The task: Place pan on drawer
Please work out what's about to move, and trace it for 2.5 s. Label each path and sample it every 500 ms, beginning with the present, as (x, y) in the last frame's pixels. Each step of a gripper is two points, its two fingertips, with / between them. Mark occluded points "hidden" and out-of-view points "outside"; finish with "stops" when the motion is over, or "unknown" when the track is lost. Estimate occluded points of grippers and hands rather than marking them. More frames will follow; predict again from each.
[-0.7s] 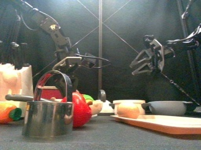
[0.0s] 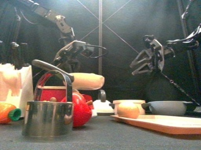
cream pan with grey handle: (76, 78) (78, 64) (68, 71) (61, 80) (58, 83) (58, 83)
left gripper: (69, 80)/(73, 79) (69, 65)/(73, 64) (60, 73)/(63, 72) (52, 81)/(55, 80) (48, 84)/(53, 83) (47, 84)/(55, 83)

